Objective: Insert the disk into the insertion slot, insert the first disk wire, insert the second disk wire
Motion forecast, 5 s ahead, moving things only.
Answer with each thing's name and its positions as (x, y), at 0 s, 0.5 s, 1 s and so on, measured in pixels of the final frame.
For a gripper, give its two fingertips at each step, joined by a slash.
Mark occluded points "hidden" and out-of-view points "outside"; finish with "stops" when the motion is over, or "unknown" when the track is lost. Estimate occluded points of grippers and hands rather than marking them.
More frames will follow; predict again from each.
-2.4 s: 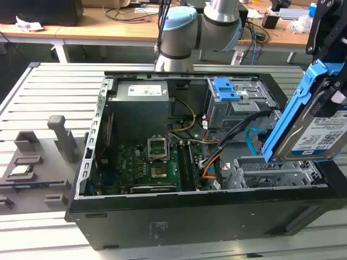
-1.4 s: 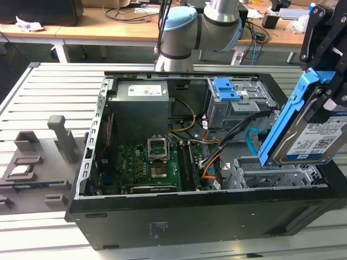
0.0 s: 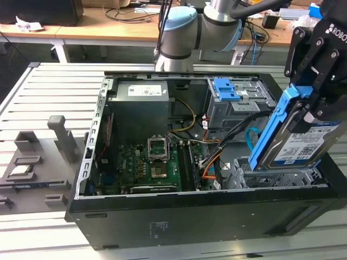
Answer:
hard disk in blue caddy: (303, 129) (295, 129) (289, 129) (287, 132) (285, 135) (284, 138) (282, 141) (281, 143) (279, 145) (278, 147) (269, 163)
black two-finger gripper: (298, 132)/(294, 124) (289, 131)/(286, 123) (282, 131)/(280, 123) (280, 134)/(277, 126) (278, 137)/(276, 129) (277, 139)/(274, 132) (275, 142)/(273, 134) (274, 144)/(271, 136) (273, 146)/(270, 139) (272, 148)/(269, 140) (272, 149)/(267, 136)

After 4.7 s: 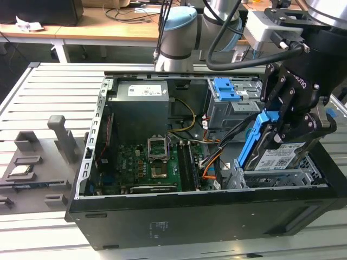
hard disk in blue caddy: (278, 147) (264, 173) (258, 183) stops
black two-finger gripper: (271, 148)/(268, 141) (272, 150)/(265, 133) (271, 147)/(265, 133) (268, 142)/(267, 138) (268, 142)/(267, 138) (268, 142)/(267, 138) (270, 142)/(269, 138) (274, 142)/(273, 138) (281, 139)/(279, 136) (288, 136)/(286, 133) (295, 133)/(294, 130)

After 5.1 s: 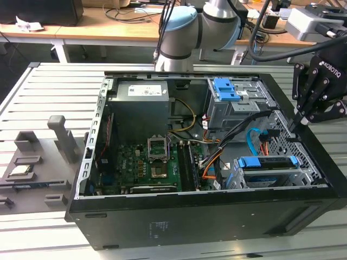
black two-finger gripper: (297, 133)/(295, 129) (295, 132)/(294, 128) (292, 131)/(290, 127) (287, 130)/(286, 127) (287, 130)/(285, 125) (286, 129)/(284, 124) (286, 129)/(283, 122) (286, 129)/(282, 121) (285, 128)/(280, 119) (284, 128)/(279, 119) (282, 131)/(278, 122)

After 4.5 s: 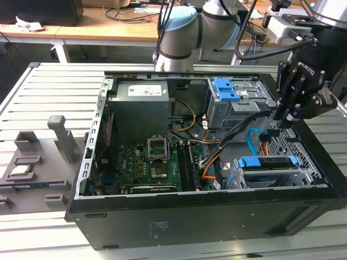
black power connector with red and orange wires: (273, 133) (273, 133) (273, 133) (273, 133) (273, 133) (273, 134) (272, 135) (273, 138) (274, 140) (275, 142) (279, 147)
black two-finger gripper: (284, 128)/(279, 119) (282, 131)/(278, 122) (280, 134)/(276, 125) (278, 136)/(274, 127) (277, 138)/(273, 129) (276, 138)/(273, 131) (274, 138)/(273, 134) (275, 140)/(274, 136) (277, 142)/(275, 138) (278, 145)/(276, 140) (280, 149)/(279, 145)

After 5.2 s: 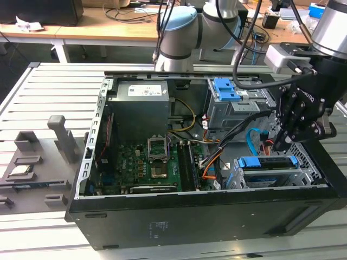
black power connector with red and orange wires: (279, 148) (282, 153) (283, 156) stops
black two-finger gripper: (281, 151)/(279, 146) (284, 155)/(282, 151) (285, 159)/(284, 154) (286, 161)/(284, 157) (286, 162)/(284, 157) (284, 160)/(283, 155) stops

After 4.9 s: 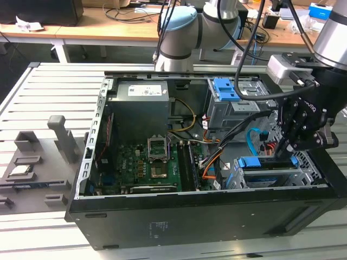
black two-finger gripper: (282, 158)/(281, 154) (282, 159)/(281, 155) (282, 160)/(281, 156) (282, 161)/(280, 157) (283, 160)/(281, 155) (286, 157)/(284, 151) (289, 154)/(286, 147) (291, 150)/(288, 143) (293, 147)/(289, 140) stops

